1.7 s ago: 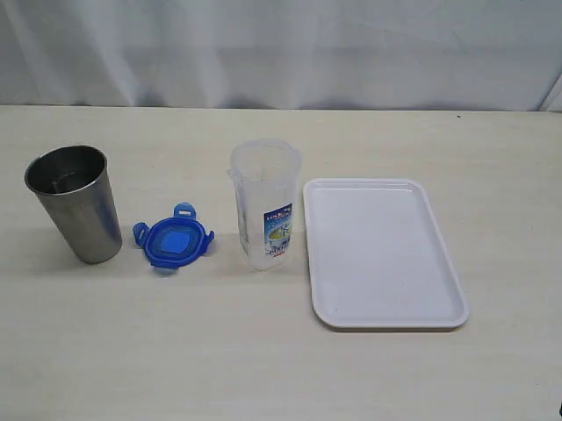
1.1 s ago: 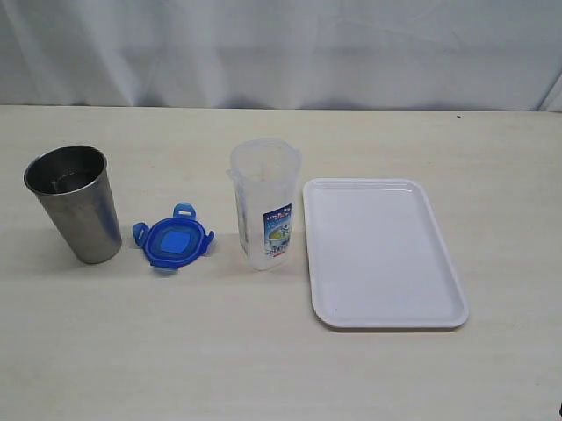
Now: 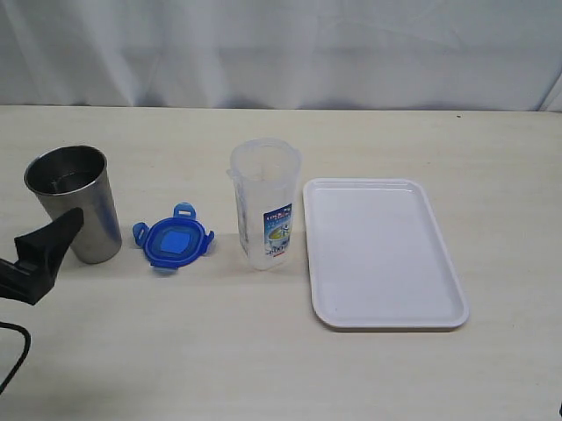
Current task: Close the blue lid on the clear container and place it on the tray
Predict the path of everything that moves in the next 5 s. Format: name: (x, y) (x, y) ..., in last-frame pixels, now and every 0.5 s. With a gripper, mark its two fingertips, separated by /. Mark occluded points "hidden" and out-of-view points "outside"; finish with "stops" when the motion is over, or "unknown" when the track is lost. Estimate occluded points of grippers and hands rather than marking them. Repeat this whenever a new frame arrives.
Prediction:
stainless steel cup: (76, 203) (76, 203) (76, 203) (77, 203) (78, 203) (79, 203) (79, 203) (88, 197) (117, 176) (156, 147) (184, 125)
robot's left gripper: outside/(78, 215) (22, 208)/(98, 234) (48, 184)/(117, 207) (54, 182)/(121, 204) (58, 176)/(124, 196) (64, 178)/(116, 193) (64, 178)/(117, 193) (78, 174)/(128, 190) (86, 104)/(136, 124) (170, 98)/(214, 127) (182, 94)/(226, 125)

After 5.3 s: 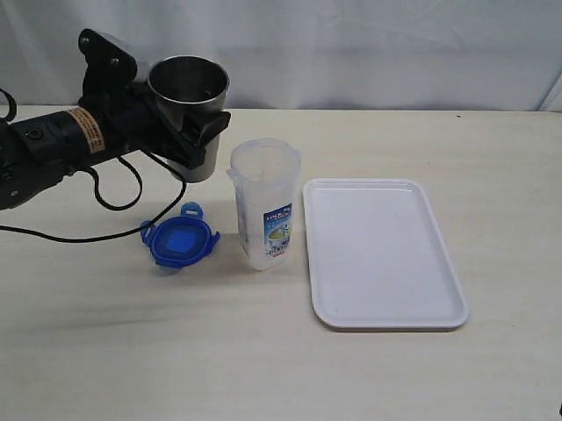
stainless steel cup: (190, 117) (215, 96) (225, 95) (231, 98) (234, 98) (235, 98) stops
robot's left gripper: (185, 85)/(230, 116) (210, 60)/(255, 96) (220, 61)/(259, 108) (231, 69)/(263, 125) (234, 66)/(261, 128) (235, 65)/(259, 129) (236, 64)/(258, 130) (238, 63)/(256, 130) stops

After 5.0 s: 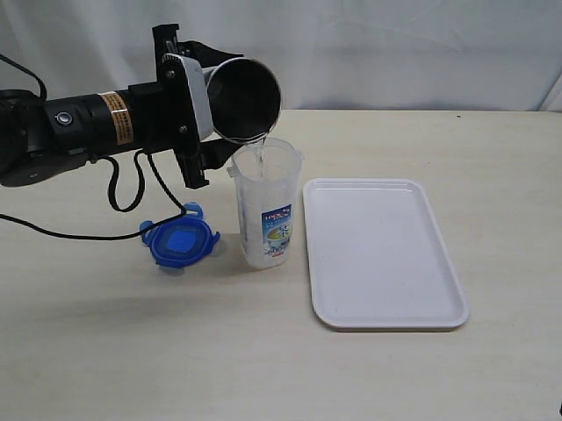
stainless steel cup: (239, 99) (239, 99) (238, 96) (235, 93) (228, 80) (169, 78) (155, 91) (173, 90) (179, 97) stops
robot's left gripper: (241, 61)/(252, 130) (241, 60)/(252, 129) (238, 60)/(255, 128) (233, 56)/(256, 123) (223, 42)/(251, 106) (138, 48)/(192, 67) (144, 67)/(191, 78) (162, 62)/(205, 73) (166, 74)/(208, 85) (165, 78)/(206, 86) (168, 81)/(209, 90)

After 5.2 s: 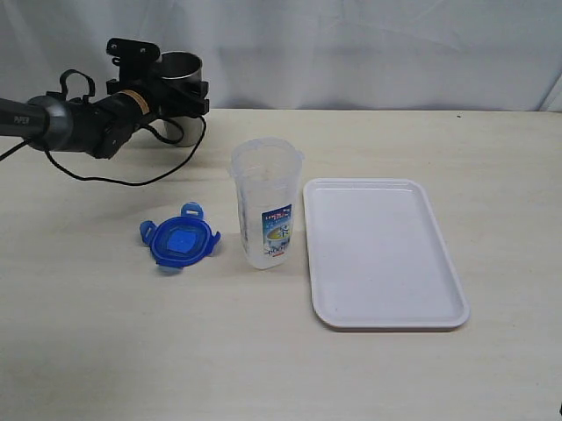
robot's left gripper: (168, 82)/(209, 90) (168, 106)/(217, 115) (141, 107)/(193, 112) (124, 123)/(177, 131) (128, 126)/(182, 138) (131, 73)/(186, 100) (72, 44)/(141, 64) outside/(44, 96) (70, 201)/(135, 207) (128, 208)/(164, 215) (126, 223)/(151, 228)

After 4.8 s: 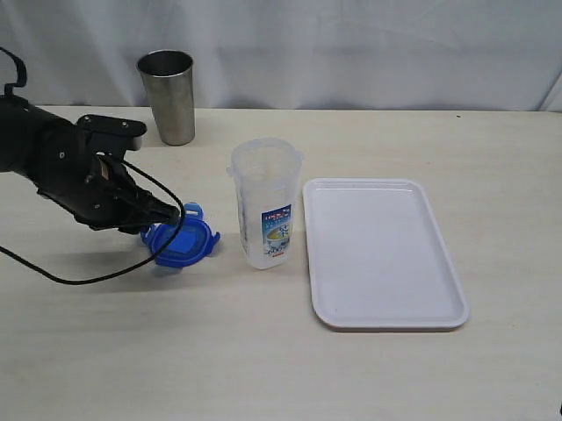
blue clip lid: (181, 239) (181, 239) (181, 239) (174, 238) (162, 231) (150, 168) (157, 95) (157, 61) (158, 26) (227, 77) (268, 107)
robot's left gripper: (125, 222)/(151, 227) (131, 225)/(156, 230) (135, 228)/(159, 232) (145, 231)/(147, 232) (136, 216)/(138, 217) (127, 143)/(129, 144) (182, 58)/(185, 59) (232, 40)/(234, 43) outside (268, 75)/(269, 78) (276, 77)/(276, 80)

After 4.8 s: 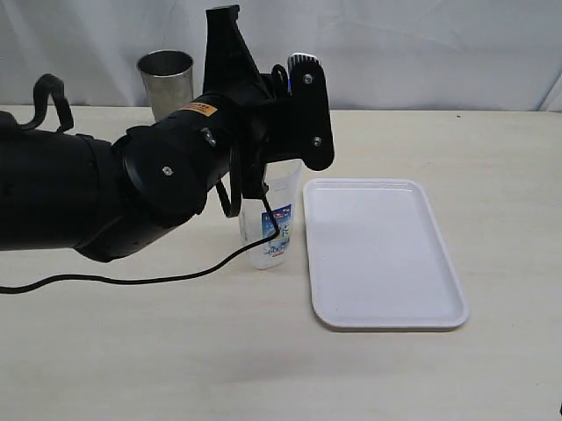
blue clip lid: (268, 107) hidden hidden (219, 103) (244, 116) (256, 118) hidden hidden hidden (269, 149) (270, 148)
robot's left gripper: (277, 80)/(278, 84) (251, 48)/(252, 52) (222, 53)/(223, 56) (225, 75)/(227, 78) (244, 78)/(245, 81) (249, 80)/(250, 84) (260, 76)/(261, 80) (274, 87)/(275, 91) (263, 118)/(264, 122) (270, 137)/(271, 141) (275, 155)/(275, 158)

